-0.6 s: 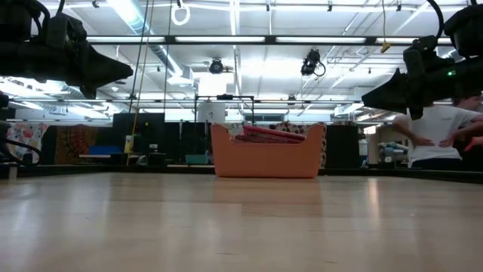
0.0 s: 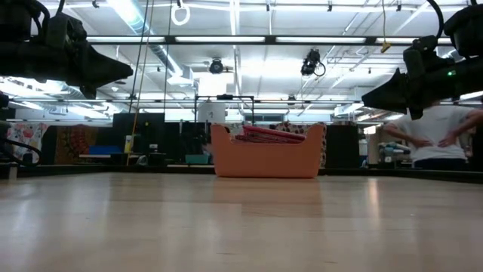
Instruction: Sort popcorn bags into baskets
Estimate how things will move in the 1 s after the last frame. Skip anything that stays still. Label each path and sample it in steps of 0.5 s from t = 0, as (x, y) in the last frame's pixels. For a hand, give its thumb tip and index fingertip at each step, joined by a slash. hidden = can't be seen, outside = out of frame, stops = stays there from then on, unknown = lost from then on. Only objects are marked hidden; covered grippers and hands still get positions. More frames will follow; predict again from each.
hand on the left: (416, 149)/(430, 146) (431, 150)/(442, 149) (436, 149)/(447, 149)
hand on the right: (455, 145)/(441, 147) (469, 147)/(452, 150) (475, 149)/(457, 151)

